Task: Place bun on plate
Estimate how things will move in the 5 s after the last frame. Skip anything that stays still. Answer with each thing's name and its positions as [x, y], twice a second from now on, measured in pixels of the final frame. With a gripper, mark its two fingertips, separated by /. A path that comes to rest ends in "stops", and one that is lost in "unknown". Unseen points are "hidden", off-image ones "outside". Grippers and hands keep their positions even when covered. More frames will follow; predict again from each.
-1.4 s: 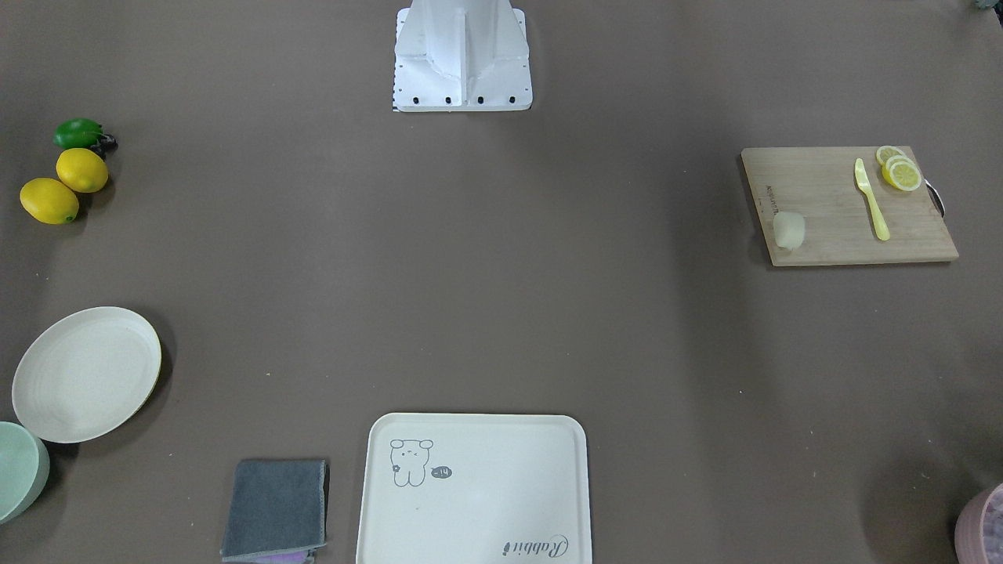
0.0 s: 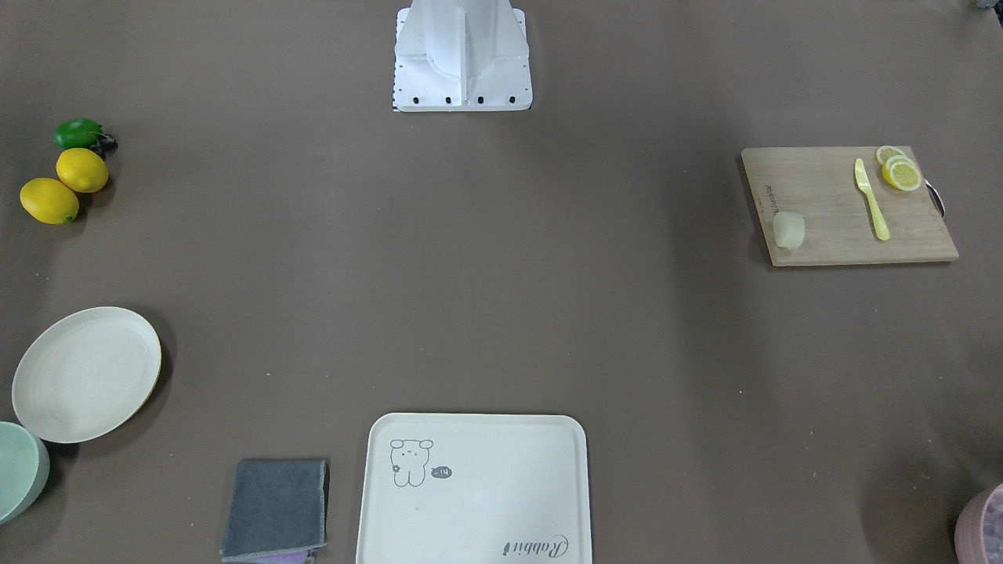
round cream plate: [86, 374] [86, 374] [86, 374] [86, 374] [86, 374] [86, 374] [86, 374] [87, 373] [94, 364] [101, 354] [119, 348]
robot's right gripper: outside outside outside outside outside outside outside [51, 345]/outside [74, 341]/[17, 339] [64, 343]/[34, 341] [53, 346]/[46, 346]

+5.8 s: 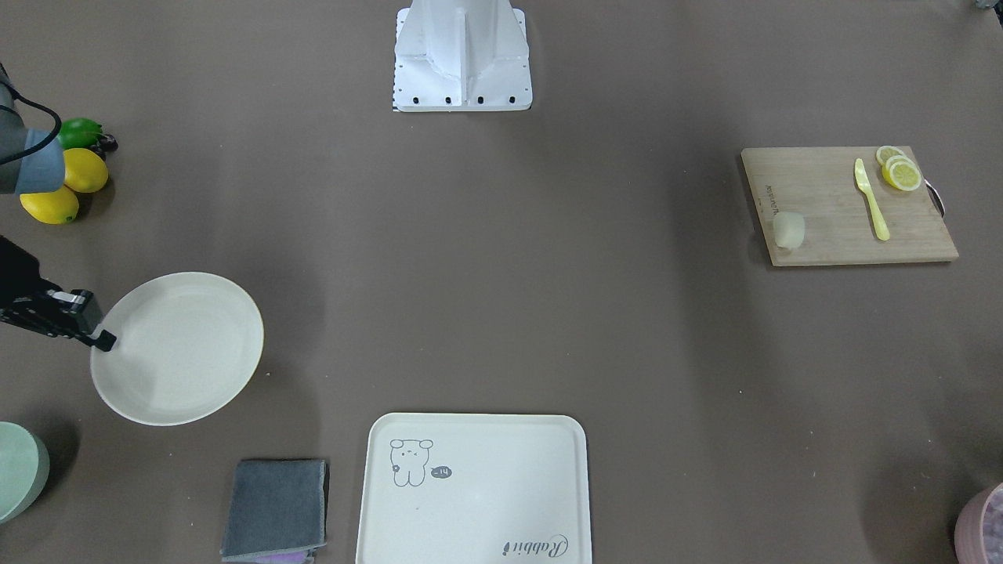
round cream plate: [177, 348] [319, 307] [452, 269] [464, 261] [474, 255] [477, 259] stops
robot's left gripper: outside outside outside [942, 264]/[889, 258] [838, 257]/[787, 254] [828, 234]/[779, 232] [820, 218]/[771, 216] [817, 216]/[769, 213] [814, 219]/[772, 215] [813, 221]/[772, 217] [810, 226]/[779, 223]
robot's right gripper: [109, 345]/[106, 345] [312, 303]/[309, 303] [406, 270]/[404, 271] [419, 261]/[417, 262] [418, 260]/[416, 260] [430, 256]/[411, 259] [439, 249]/[391, 257] [419, 254]/[371, 261] [388, 245]/[338, 250] [292, 257]/[239, 263] [114, 260]/[51, 270]

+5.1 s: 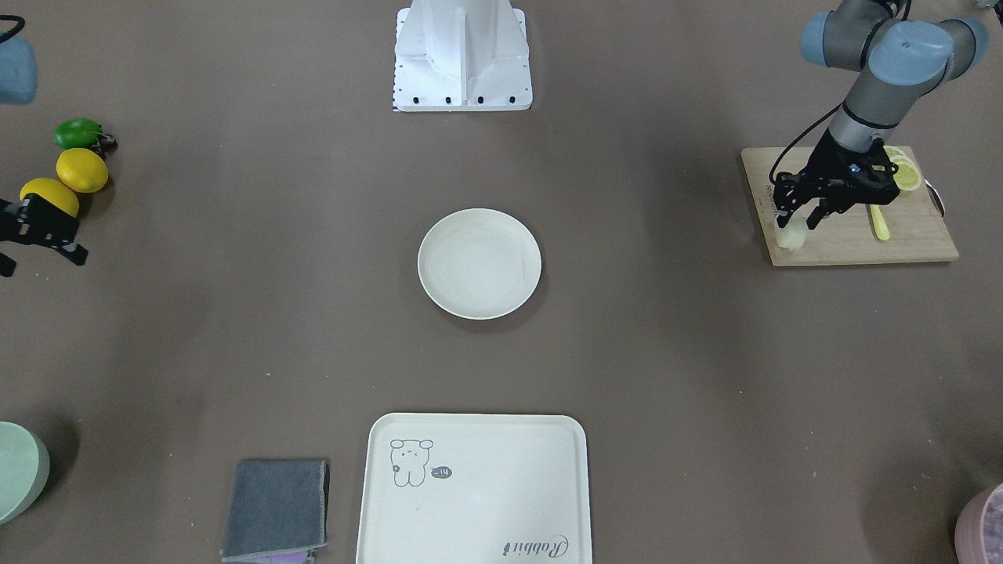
small white bun: [790, 230] [790, 230] [779, 237] [762, 247] [665, 249] [604, 251] [549, 253] [495, 255] [486, 255] stops
robot's left gripper: [809, 227]/[780, 224] [801, 228]/[784, 226] [796, 227]/[788, 226] [771, 242]/[763, 240] [676, 246]/[667, 246] [538, 217]/[528, 217] [490, 235]/[481, 235] [492, 248]/[481, 248] [509, 246]/[468, 244] [576, 274]/[520, 274] [687, 320]/[625, 323]
robot's right gripper: [81, 260]/[14, 270] outside outside outside outside outside outside outside outside outside outside

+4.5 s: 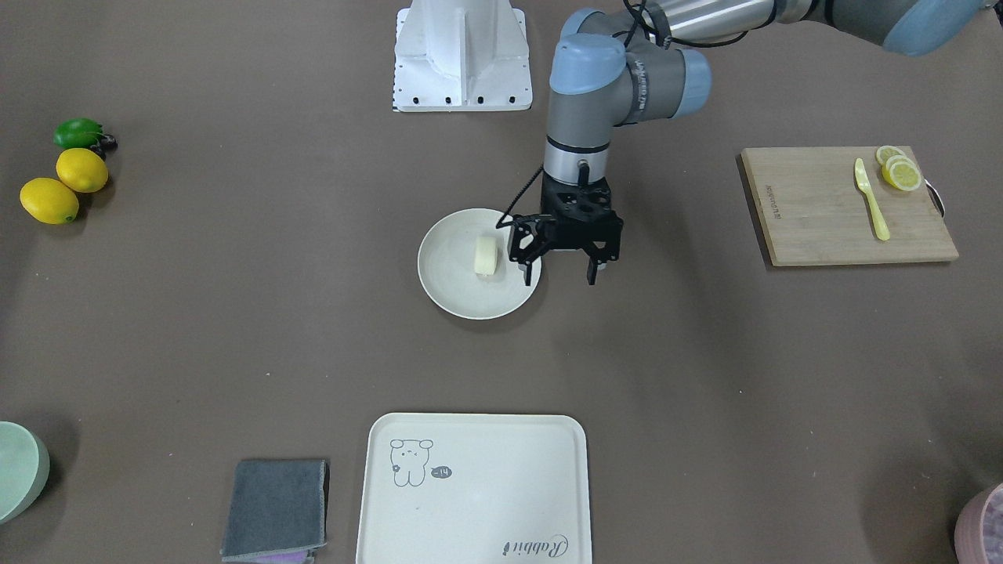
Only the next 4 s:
robot's left gripper: [585, 279]/[528, 279] [697, 323]/[634, 326] [920, 335]/[847, 338] outside outside outside stops

